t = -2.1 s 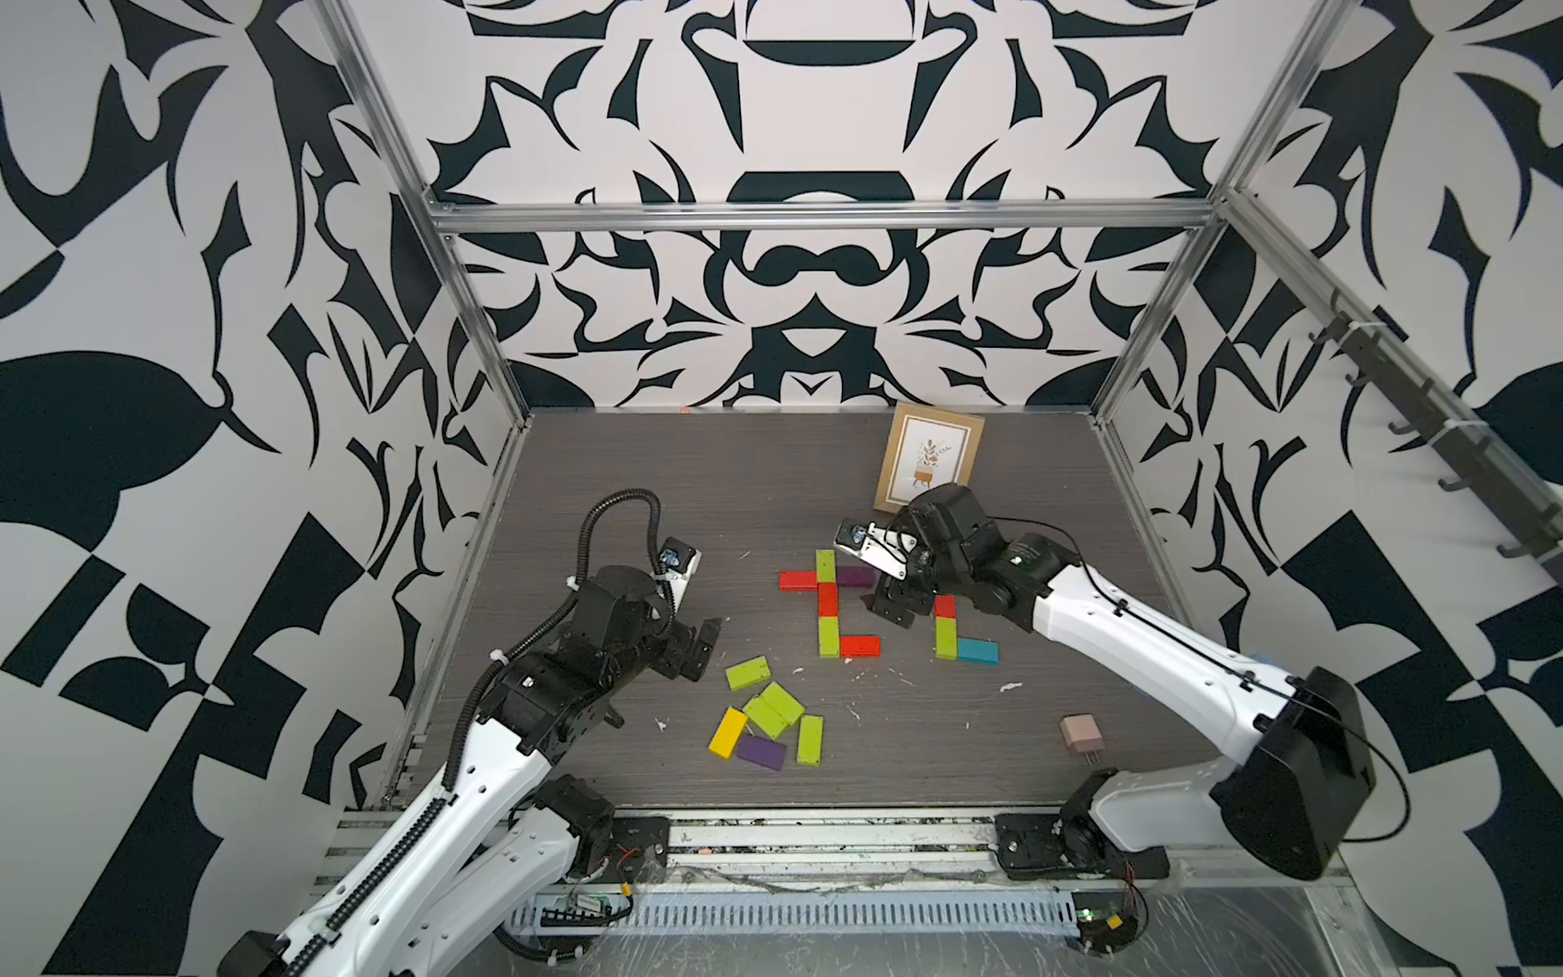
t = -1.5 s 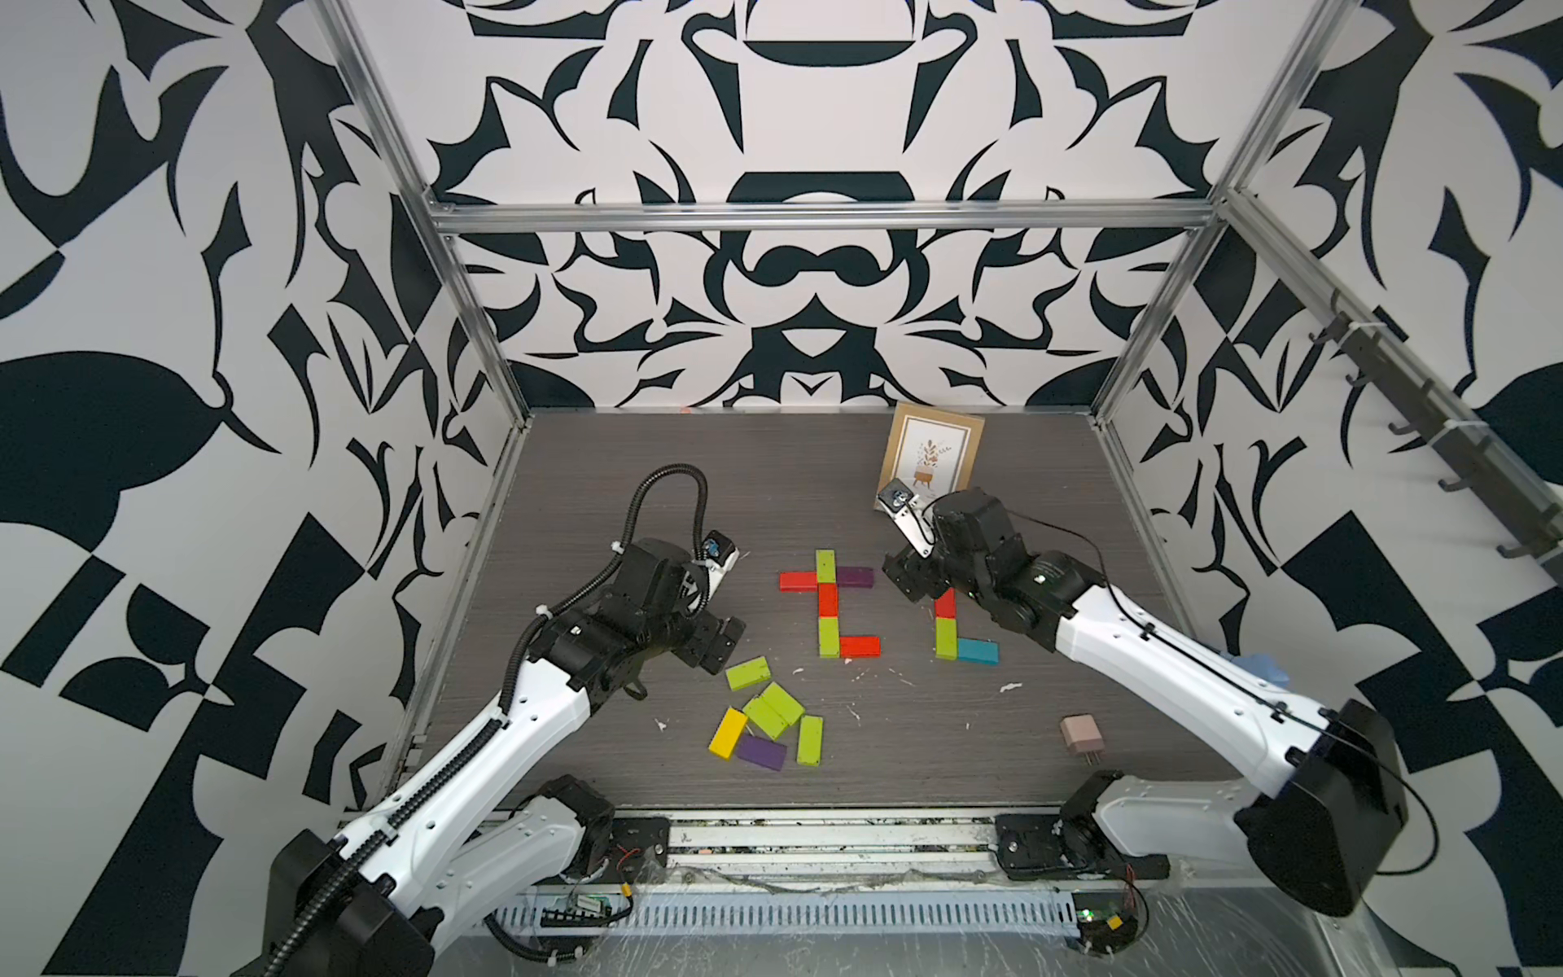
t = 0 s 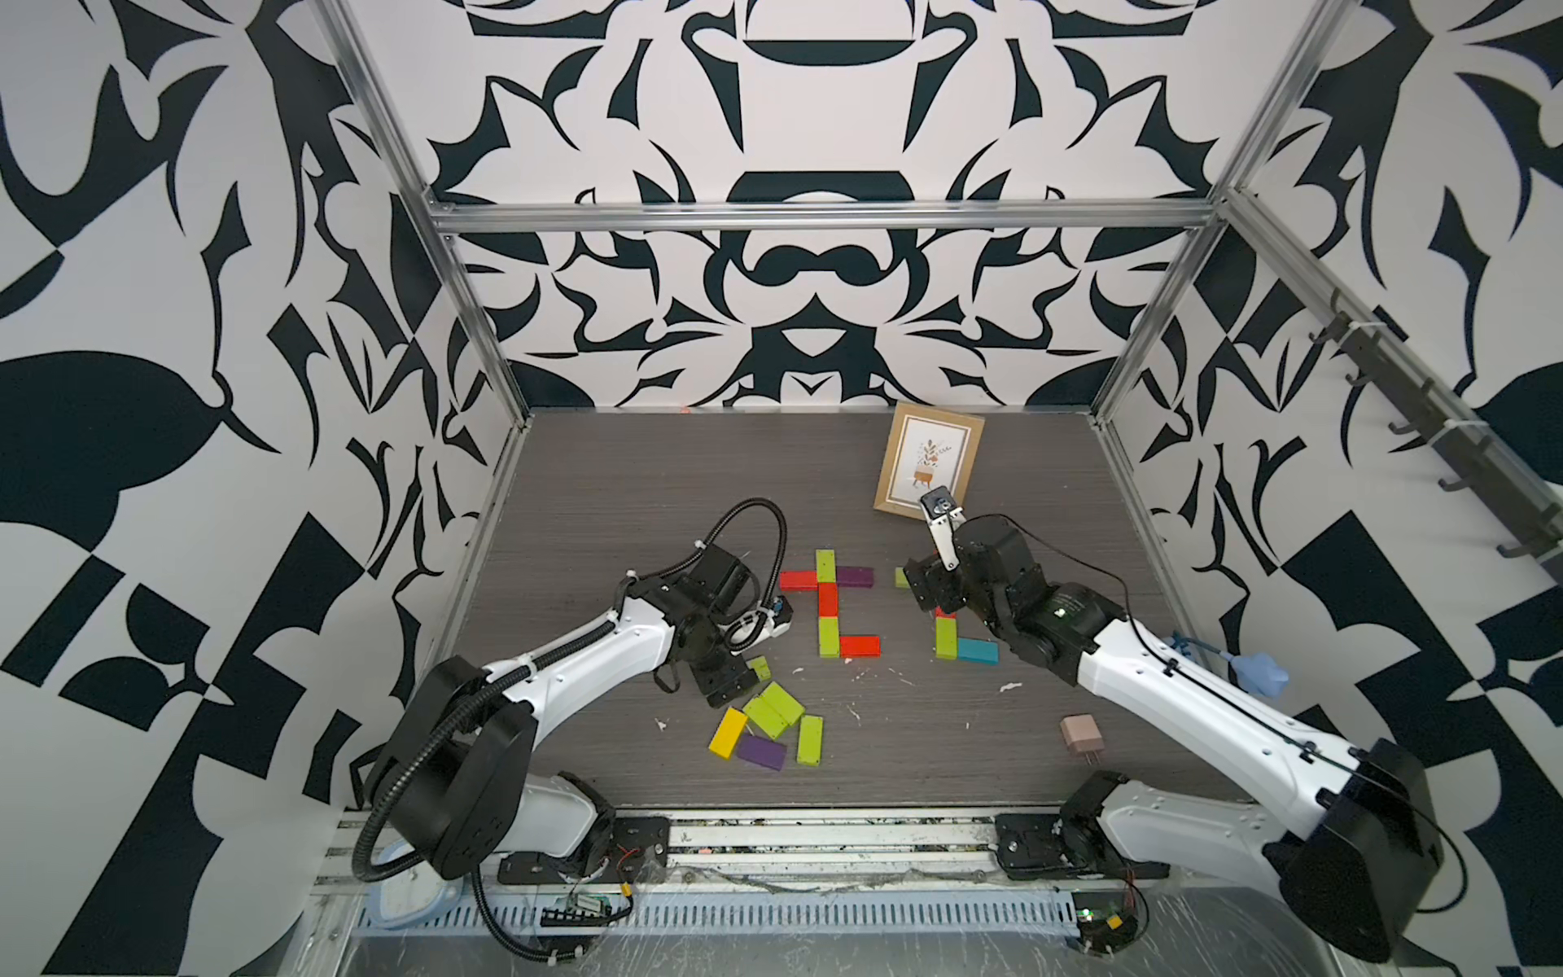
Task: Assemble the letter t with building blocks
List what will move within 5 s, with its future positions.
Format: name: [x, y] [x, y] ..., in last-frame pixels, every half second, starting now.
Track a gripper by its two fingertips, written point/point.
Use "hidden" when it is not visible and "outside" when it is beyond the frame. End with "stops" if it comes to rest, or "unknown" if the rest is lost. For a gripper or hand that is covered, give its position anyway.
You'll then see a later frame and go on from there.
lime green block: [747, 672] hidden hidden hidden hidden hidden hidden hidden [684, 569] stops
robot's left gripper: [726, 647]/[747, 692] [729, 657]/[745, 695] [739, 655]/[748, 678] [740, 648]/[751, 665] [701, 604]/[718, 615] [685, 577]/[704, 582] [678, 564]/[698, 564] [672, 578]/[692, 577] [674, 575]/[693, 574] [676, 576]/[695, 575] [670, 576]/[708, 573]
robot's right gripper: [912, 562]/[971, 531] [906, 566]/[964, 537] [901, 569]/[958, 539] [887, 570]/[942, 538] [874, 578]/[925, 542] [881, 580]/[932, 543] [888, 579]/[941, 542] stops

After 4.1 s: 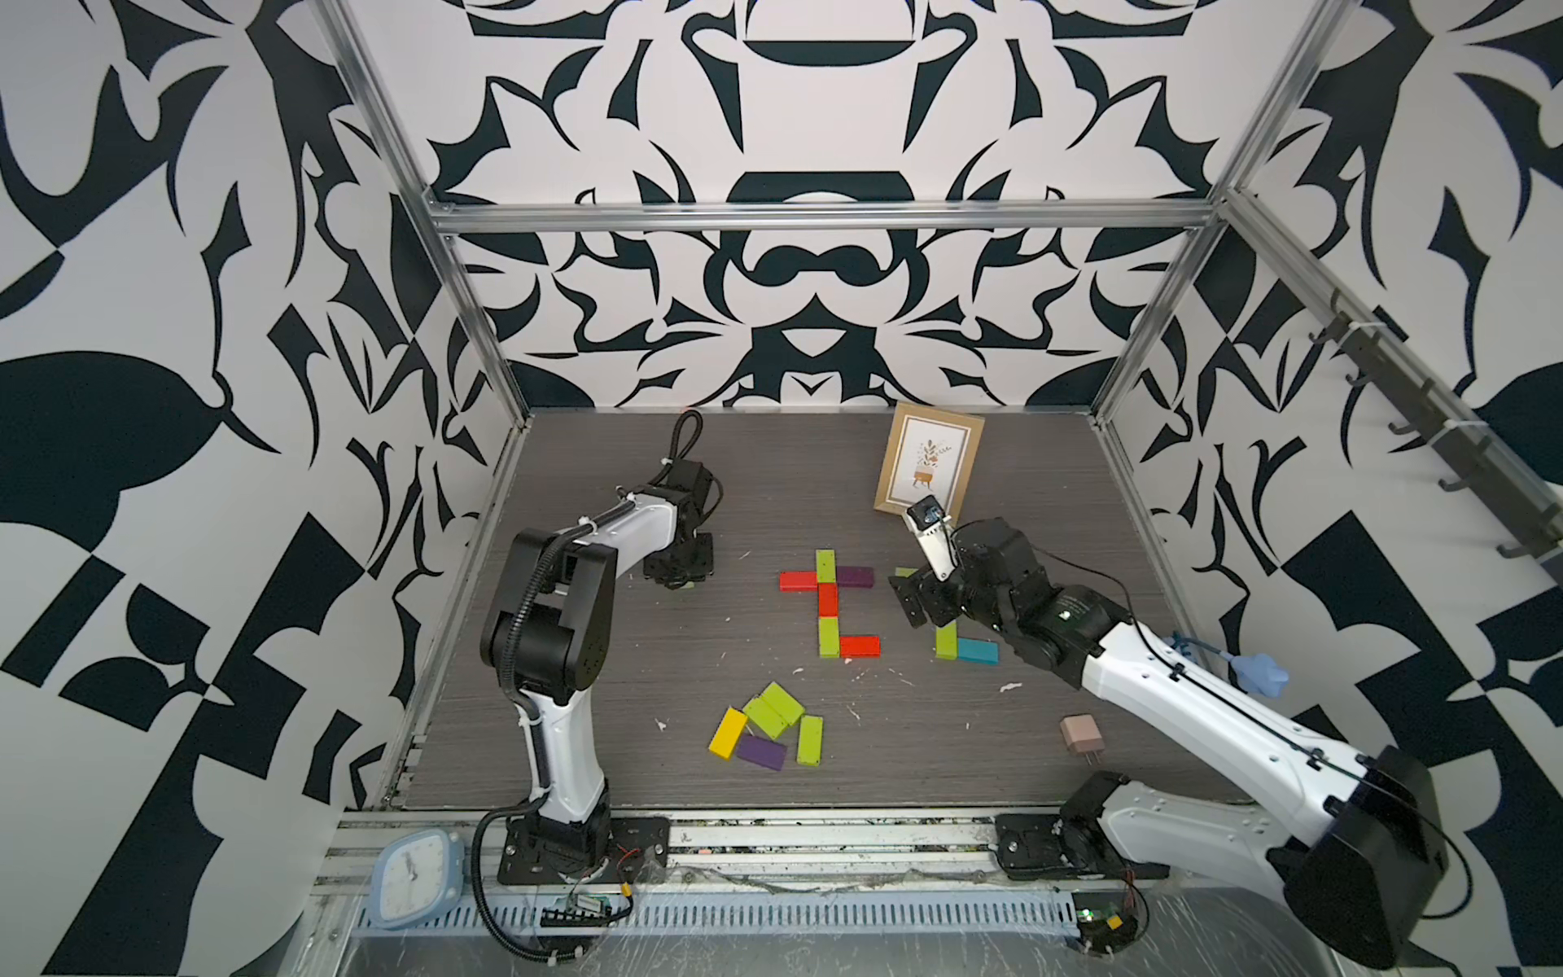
robot's left gripper: [675, 575]/[694, 574] [675, 576]/[697, 575] [667, 577]/[707, 574] [664, 562]/[708, 561] [681, 565]/[719, 579] [718, 612]/[742, 648] [753, 643]/[760, 681] [775, 665]/[776, 699] stops

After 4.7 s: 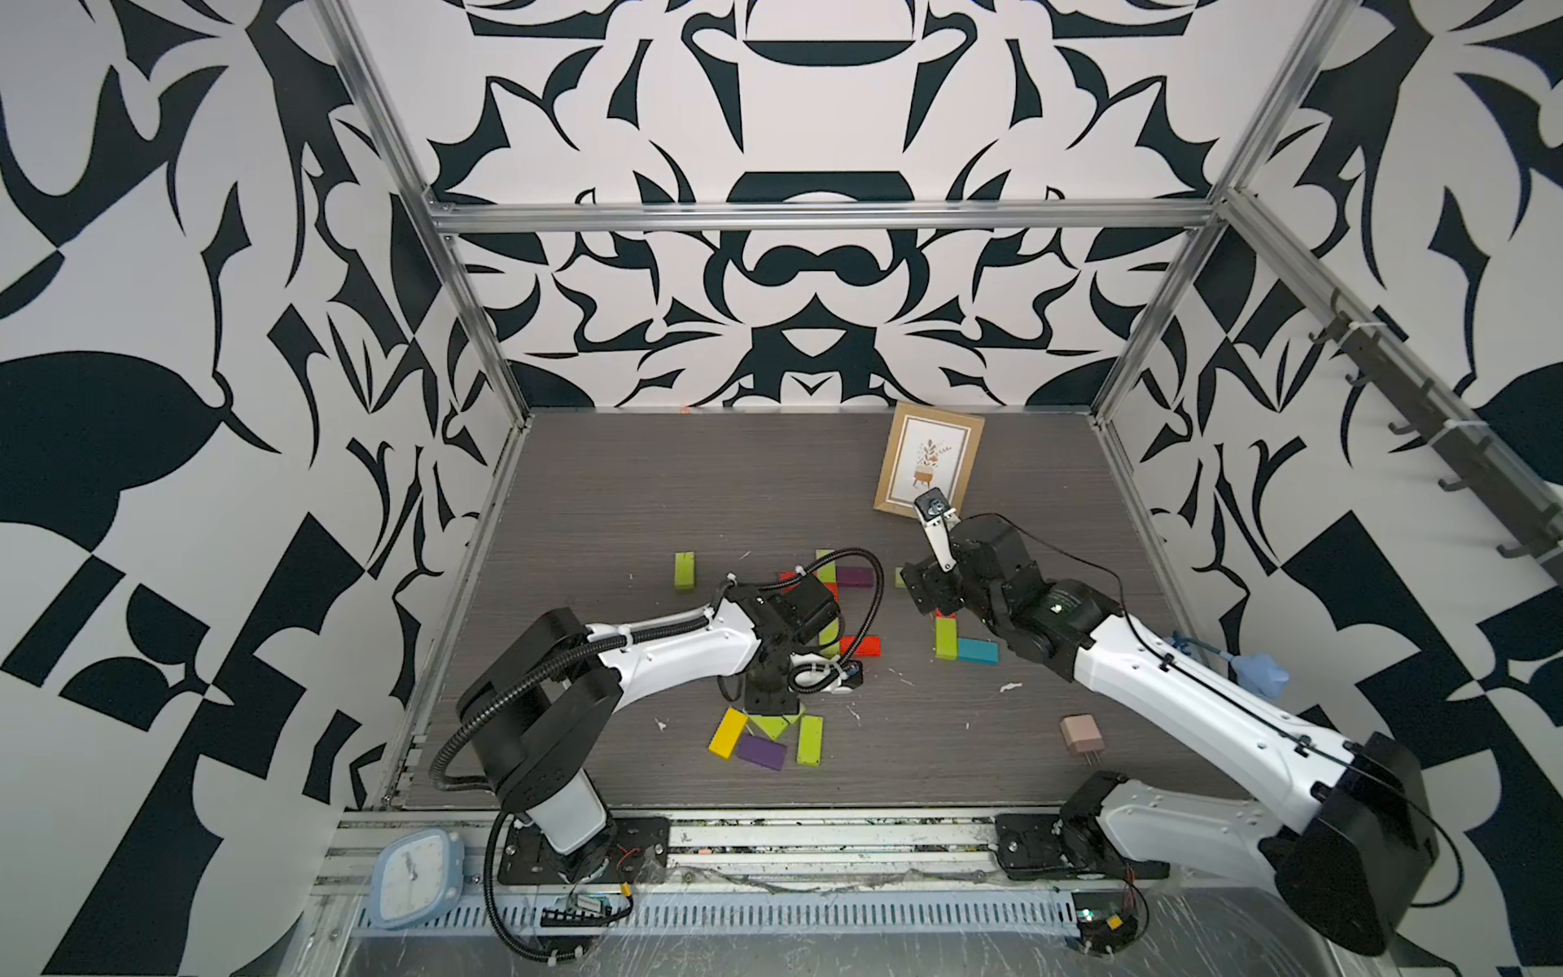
robot's left gripper: [782, 677]/[780, 711] [783, 665]/[783, 698] [775, 674]/[772, 709] [779, 670]/[775, 704] [785, 675]/[779, 710] [786, 674]/[776, 707] [783, 681]/[770, 714] [784, 684]/[771, 717] [786, 690]/[776, 717] [781, 684]/[774, 705] [765, 645]/[761, 667]

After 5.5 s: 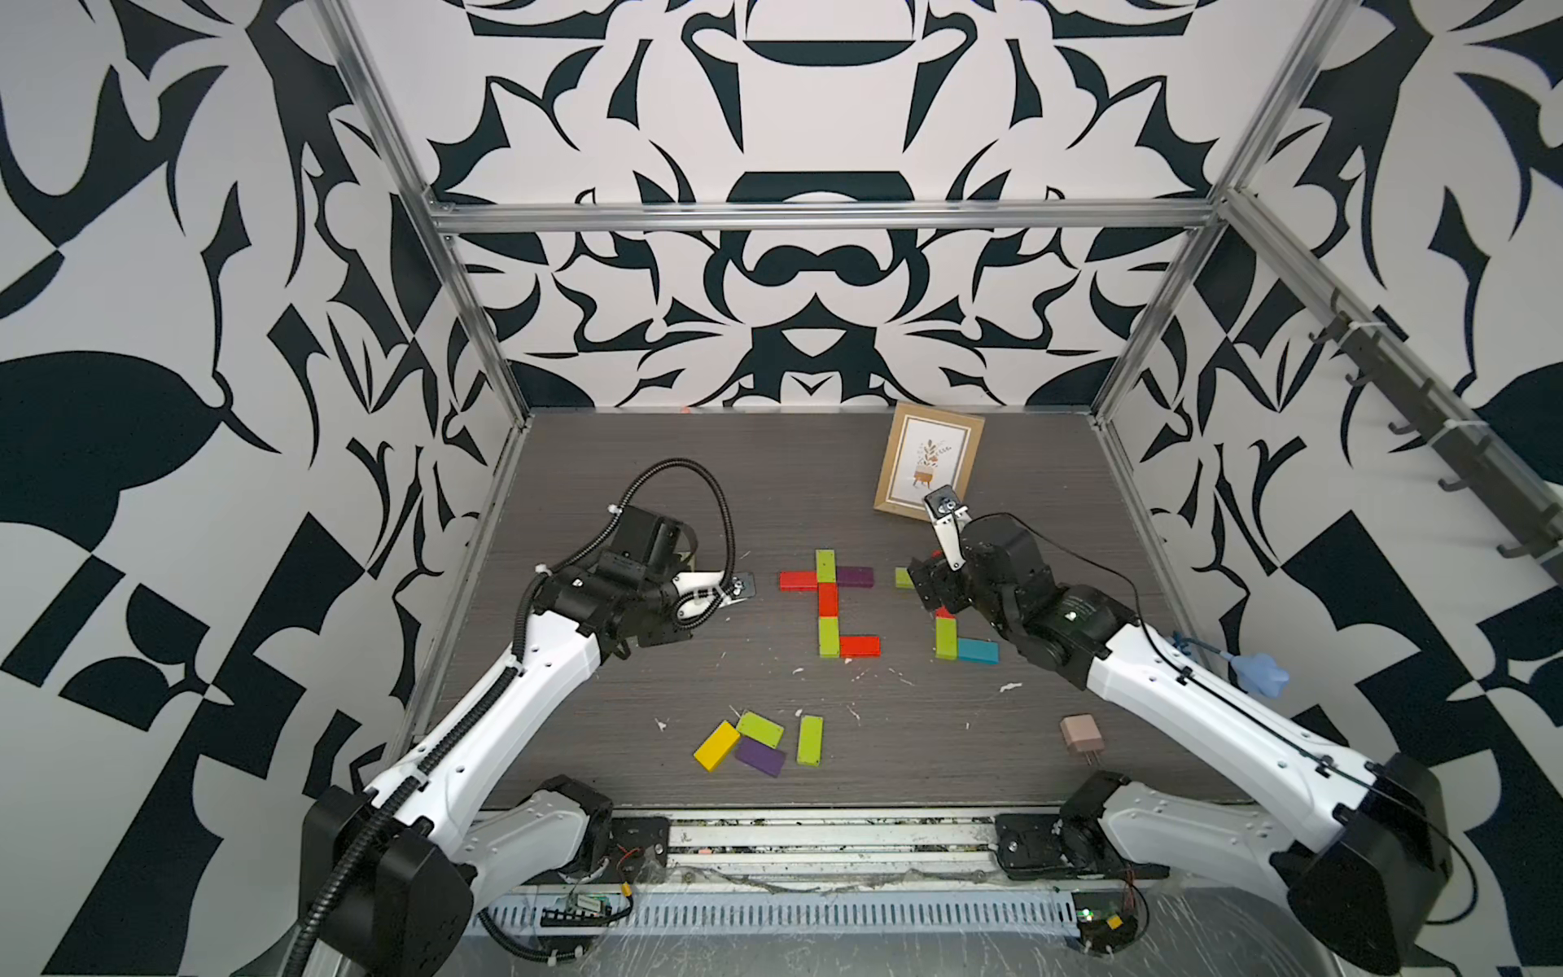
robot's left gripper: [688, 586]/[691, 608] [625, 528]/[630, 549] [620, 517]/[623, 537] [628, 530]/[630, 549] [644, 545]/[645, 564] [648, 566]/[649, 584] [653, 570]/[654, 589] stops

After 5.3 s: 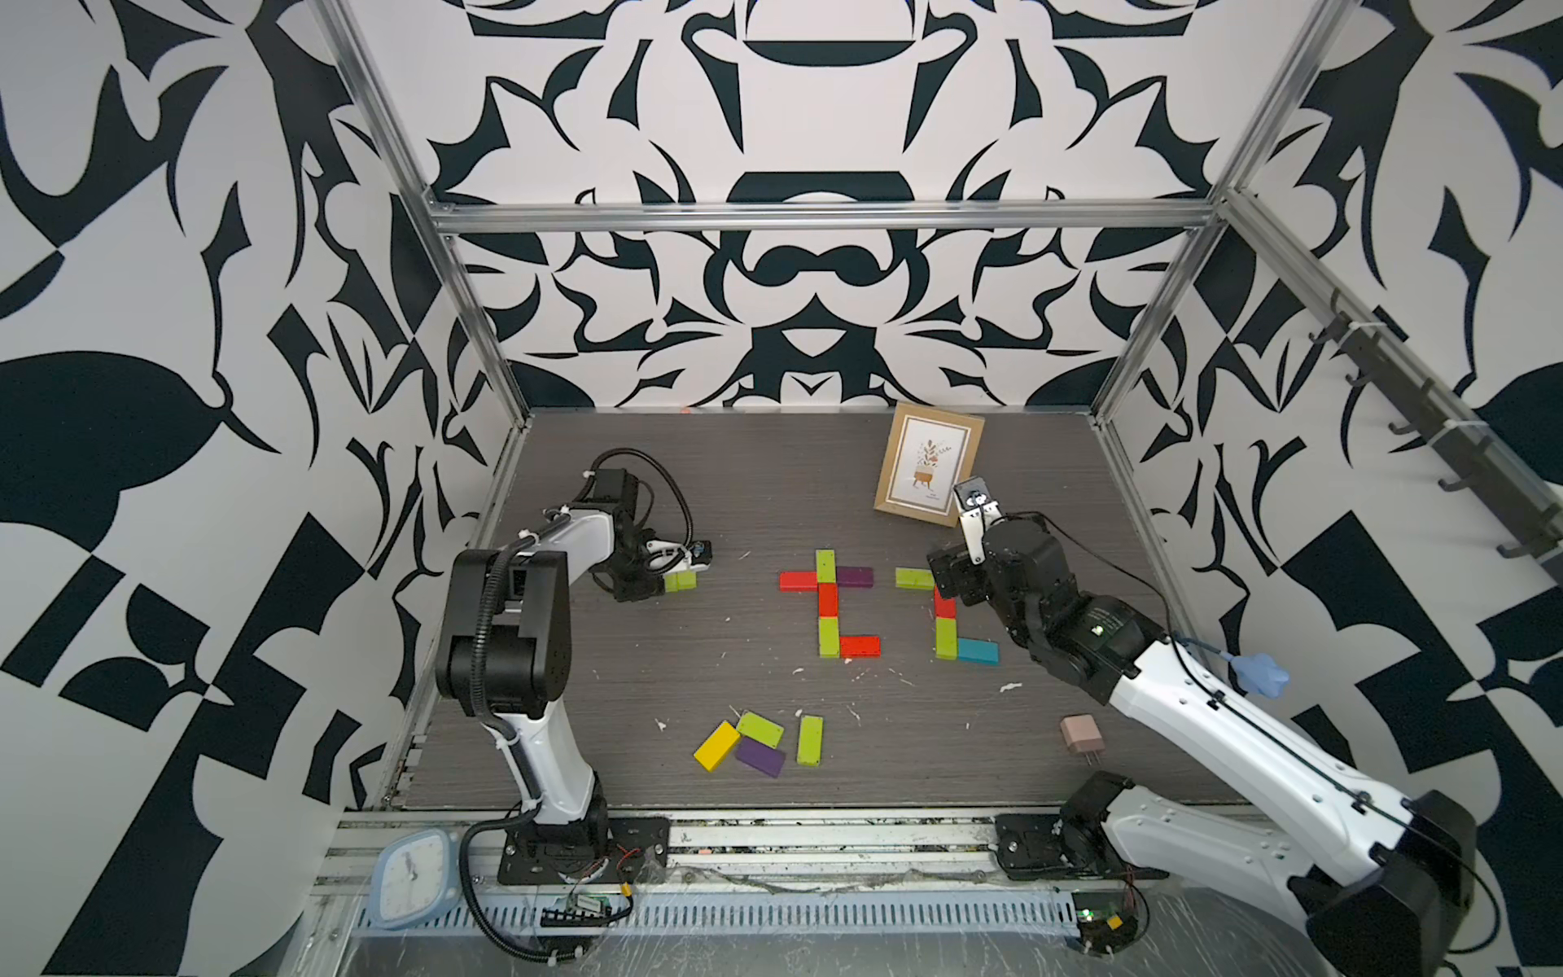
robot's left gripper: [661, 569]/[662, 593] [661, 569]/[662, 593] [661, 564]/[663, 592] [663, 564]/[664, 600] [665, 543]/[666, 586] [714, 550]/[707, 595] [751, 613]/[744, 659] [735, 611]/[764, 643] [697, 693]/[733, 711] [693, 733]/[730, 749] [695, 744]/[732, 760]

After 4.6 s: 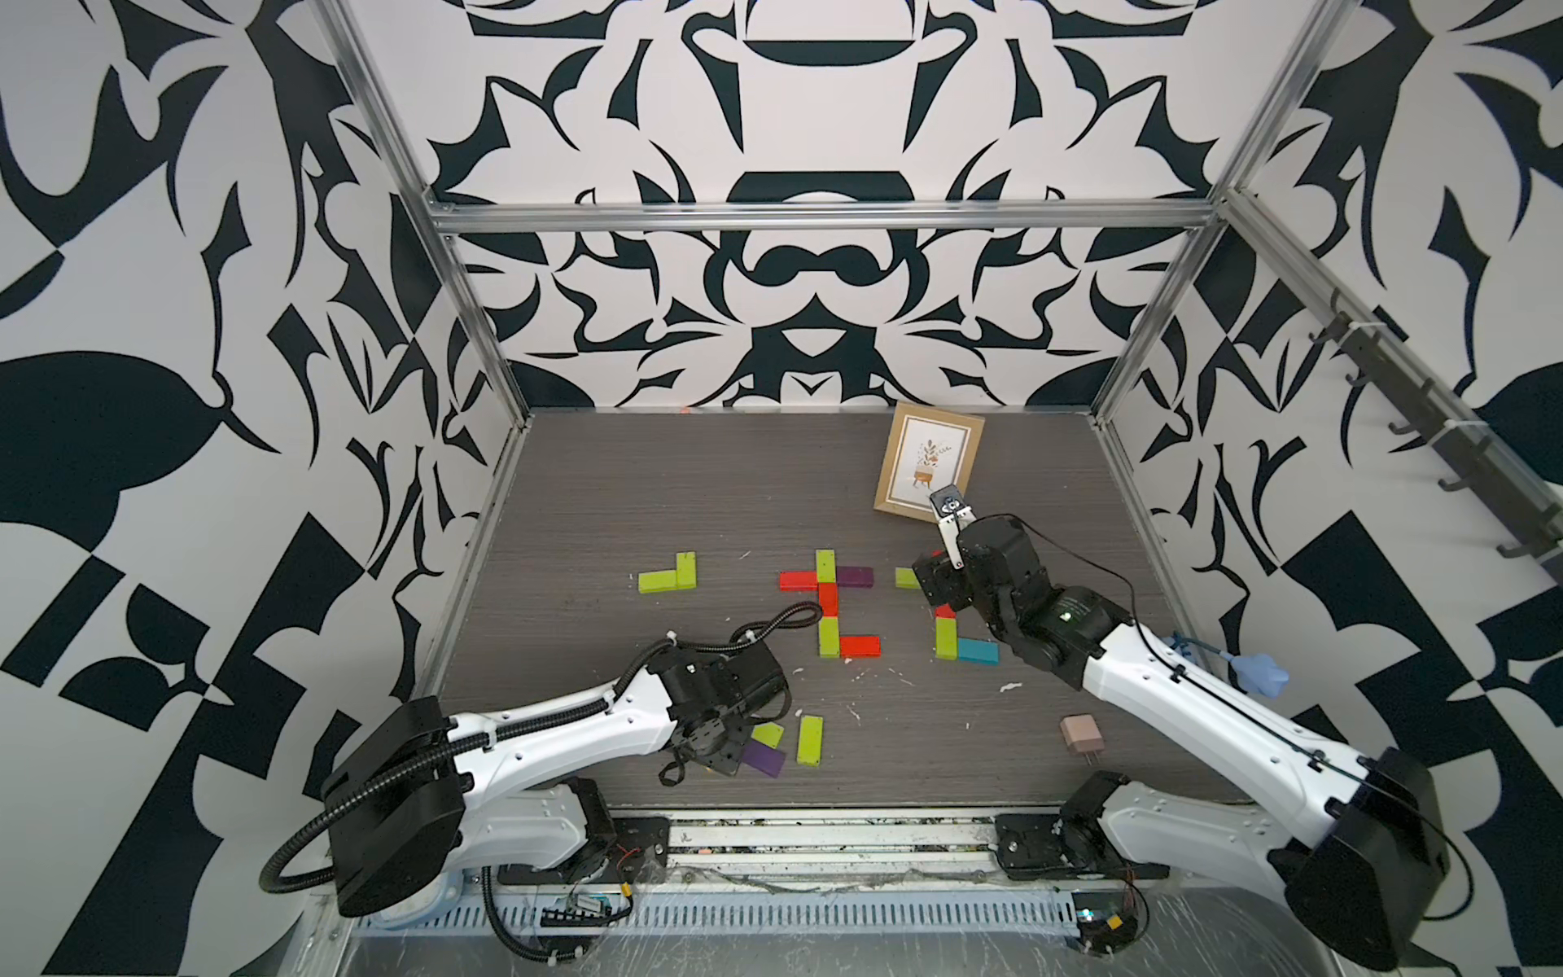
robot's left gripper: [695, 735]/[732, 752] [695, 746]/[731, 761] [700, 748]/[732, 761] [712, 749]/[733, 758] [721, 715]/[743, 724] [720, 634]/[741, 644] [716, 537]/[730, 555] [722, 539]/[723, 561] [723, 541]/[723, 560] [723, 551]/[724, 569] [724, 560]/[725, 577]

